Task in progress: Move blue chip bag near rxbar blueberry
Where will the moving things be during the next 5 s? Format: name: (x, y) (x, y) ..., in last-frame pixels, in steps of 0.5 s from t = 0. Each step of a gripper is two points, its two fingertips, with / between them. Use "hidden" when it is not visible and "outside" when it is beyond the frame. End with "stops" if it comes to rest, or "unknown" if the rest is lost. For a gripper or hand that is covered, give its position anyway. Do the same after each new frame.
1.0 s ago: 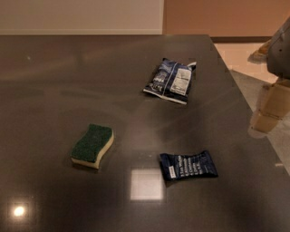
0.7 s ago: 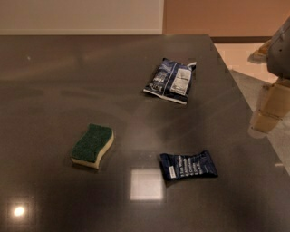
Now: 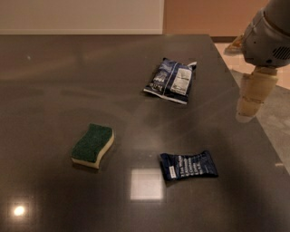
robot gripper: (225, 53)/(242, 121) (199, 53)/(224, 110) (178, 54)/(209, 101) (165, 57)/(199, 97) (156, 63)/(193, 97) (155, 69)/(189, 98) (154, 75)/(186, 99) (155, 79)/(182, 98) (160, 78)/(174, 94) (163, 78)/(178, 95) (167, 78)/(181, 96)

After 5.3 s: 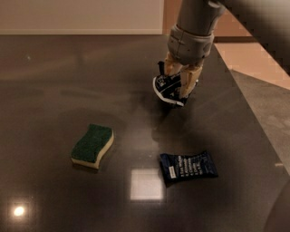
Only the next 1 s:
blue chip bag: (175, 85) (181, 91) (182, 92)
robot gripper: (169, 78)/(183, 97) (176, 84)/(190, 104) (180, 84)/(192, 106)

